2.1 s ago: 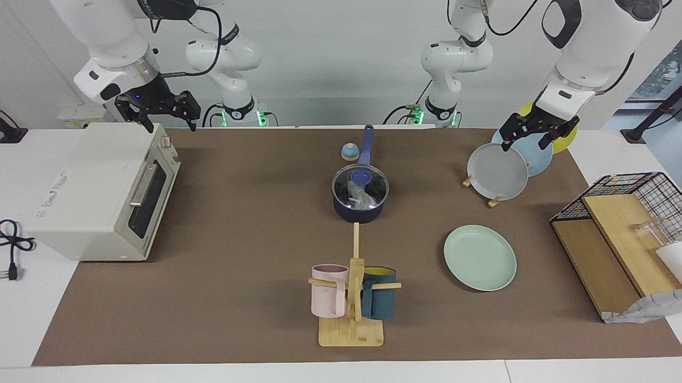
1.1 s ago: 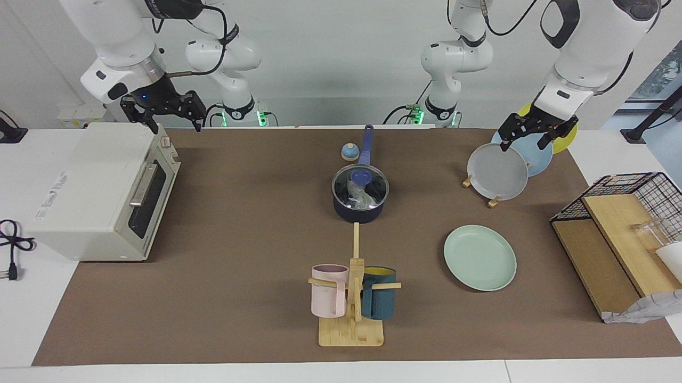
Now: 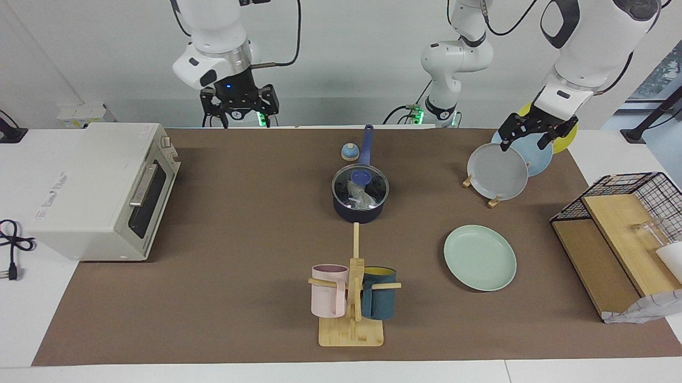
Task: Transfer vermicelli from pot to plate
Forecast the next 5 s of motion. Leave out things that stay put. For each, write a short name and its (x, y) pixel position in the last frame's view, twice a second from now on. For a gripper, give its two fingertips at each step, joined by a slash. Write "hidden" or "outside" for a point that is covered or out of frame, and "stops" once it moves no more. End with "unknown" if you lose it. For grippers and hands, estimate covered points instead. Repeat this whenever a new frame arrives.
glass lid with blue knob: (360, 187) (360, 187) (360, 187) (360, 187) (360, 187) (360, 187) (360, 188) (360, 188) (352, 188) (333, 190) (293, 207)
robot's left gripper: (506, 149)/(540, 146) (506, 149)/(541, 146) (508, 149)/(542, 146) (509, 149)/(543, 146) (509, 149)/(544, 146) (509, 149)/(544, 146) (509, 150)/(544, 147) (511, 151)/(545, 149) (509, 151)/(544, 149) (481, 150)/(516, 150) (396, 158)/(429, 157)
robot's right gripper: (245, 128)/(283, 127) (322, 142)/(357, 143) (339, 163)/(372, 164) (345, 172)/(376, 172) (345, 176)/(374, 176) (344, 177)/(373, 177) (346, 179)/(371, 179) (349, 179)/(369, 179) (350, 176)/(371, 176) (326, 178)/(348, 177) (273, 199)/(296, 195)

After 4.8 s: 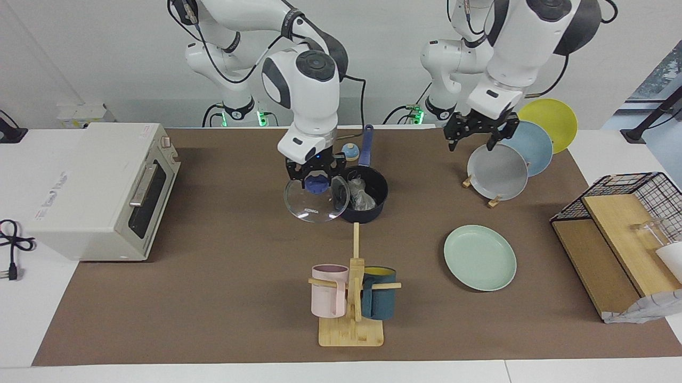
glass lid with blue knob: (317, 197) (269, 217) (240, 234) (242, 248) (242, 251) stops
white vermicelli bundle: (360, 196) (360, 196) (360, 196) (361, 196) (385, 194) (408, 193) (436, 197) (475, 223) (477, 255) (481, 262) (483, 261)
robot's left gripper: (445, 151)/(480, 149) (353, 172)/(382, 170) (345, 189)/(372, 186) (345, 199)/(371, 197) (356, 202)/(364, 202) (372, 184)/(379, 183) (450, 197)/(457, 195) (481, 238)/(487, 237) (475, 255)/(482, 255) (485, 259)/(493, 259) (484, 244)/(515, 245)
robot's right gripper: (298, 189)/(321, 187) (248, 207)/(272, 202) (226, 225)/(249, 219) (229, 241)/(251, 234) (227, 248)/(248, 241) (226, 248)/(250, 240) (220, 247)/(251, 236) (209, 223)/(243, 214) (199, 196)/(236, 188) (184, 161)/(223, 156) (176, 146)/(215, 145)

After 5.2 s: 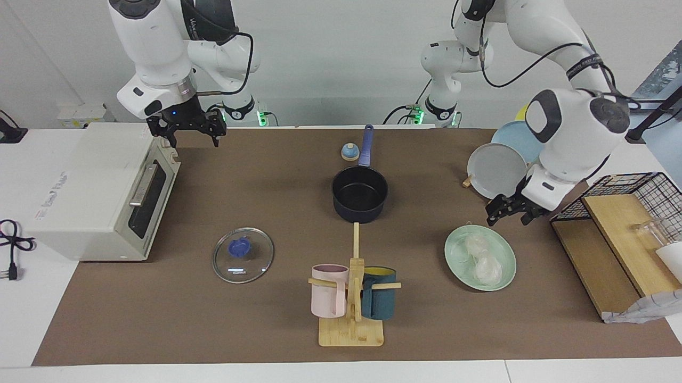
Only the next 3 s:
robot's left gripper: (493, 225)/(524, 224) (509, 151)/(544, 147) (502, 150)/(536, 146) stops
robot's right gripper: (177, 145)/(215, 145) (178, 143)/(217, 143) (176, 143)/(215, 142) (173, 144)/(211, 144) (172, 146)/(211, 146) (166, 145)/(205, 146) (162, 142)/(200, 144)

